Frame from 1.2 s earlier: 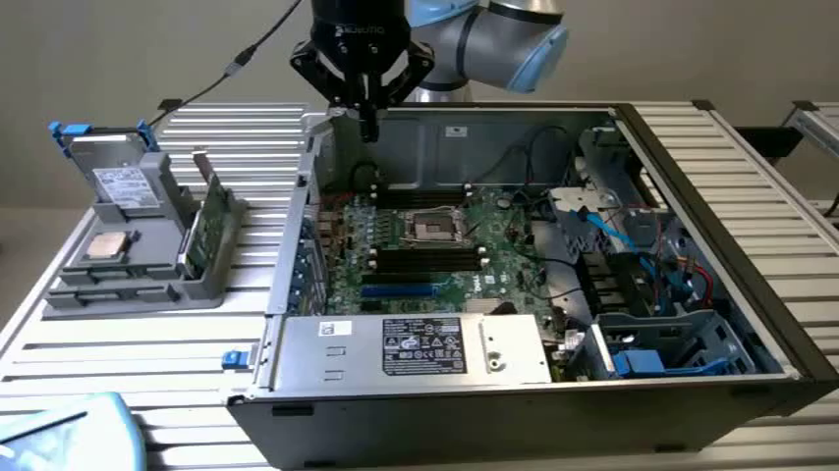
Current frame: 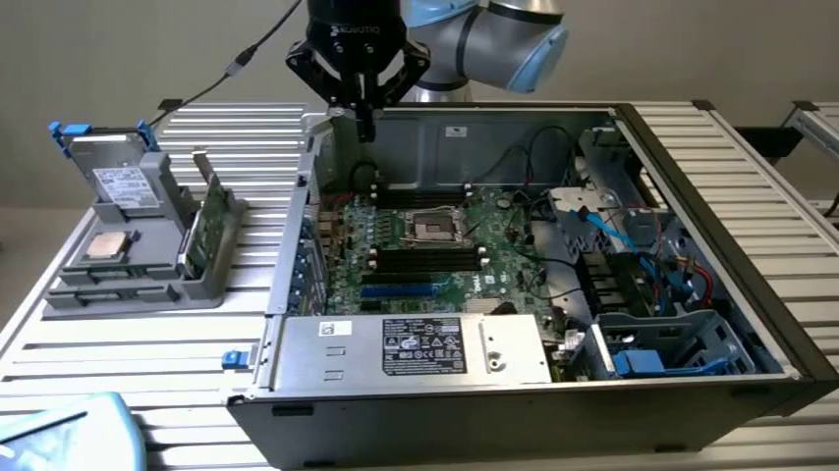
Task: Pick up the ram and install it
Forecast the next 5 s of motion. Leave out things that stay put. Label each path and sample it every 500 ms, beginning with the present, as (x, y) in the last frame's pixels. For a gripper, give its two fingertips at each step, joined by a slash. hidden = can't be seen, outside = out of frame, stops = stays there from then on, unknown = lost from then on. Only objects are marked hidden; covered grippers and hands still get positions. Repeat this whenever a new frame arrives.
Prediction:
gripper: (366, 134)/(365, 134) (345, 133)/(344, 133) (323, 133)/(322, 133) (300, 135)/(300, 135) (278, 137)/(277, 137) (256, 140)/(255, 140) (234, 143)/(233, 143) (212, 144)/(212, 144) (191, 145)/(191, 145) (170, 147)/(169, 147) (148, 148)/(147, 148)

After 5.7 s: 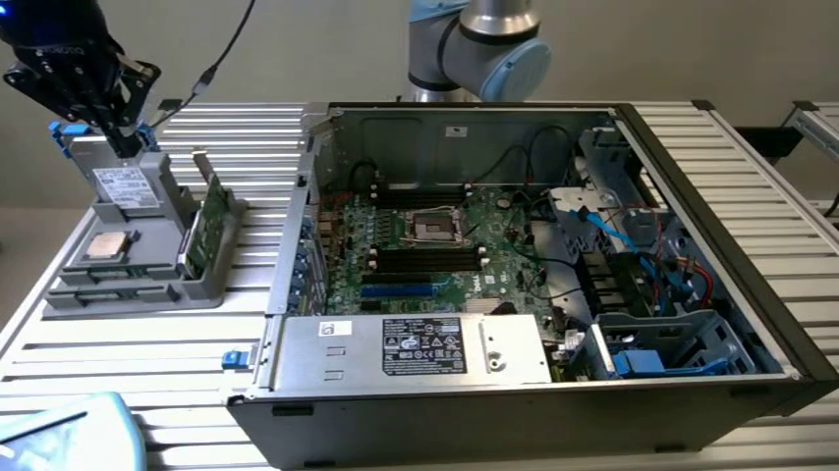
gripper: (130, 149)/(129, 149) (119, 150)/(119, 150) (111, 151)/(110, 151) (103, 152)/(102, 152) (98, 155)/(97, 155) (92, 160)/(92, 160) (86, 165)/(86, 165) (80, 168)/(79, 168) stops

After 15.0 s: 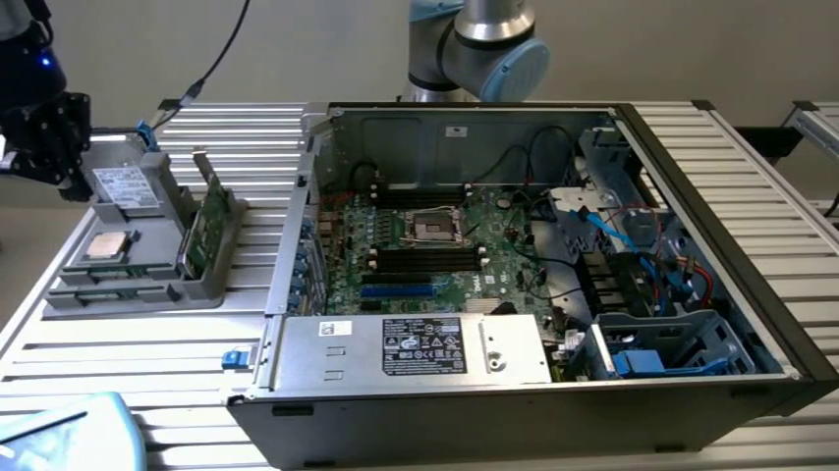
gripper: (79, 194)/(79, 195) (79, 197)/(79, 197) (78, 198)/(78, 198) (81, 194)/(75, 203) (82, 192)/(72, 210) (81, 198)/(71, 216) (81, 206)/(71, 224) (80, 215)/(70, 233) (82, 222)/(73, 240) (85, 229)/(76, 247) (87, 234)/(80, 252)

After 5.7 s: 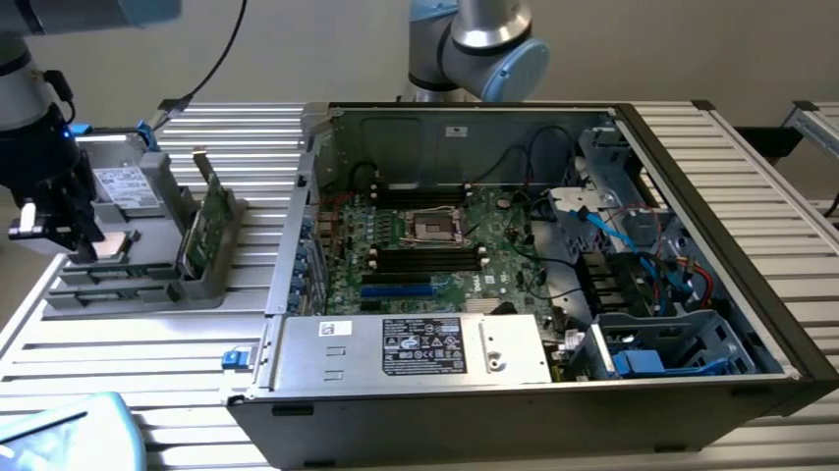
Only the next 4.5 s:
gripper: (91, 240)/(85, 258) (95, 244)/(88, 261) (97, 247)/(91, 265) (99, 251)/(92, 268) (99, 256)/(93, 274) (100, 262)/(93, 280) (102, 265)/(95, 283) (104, 268)/(98, 286) (109, 271)/(103, 289) (113, 276)/(107, 294)

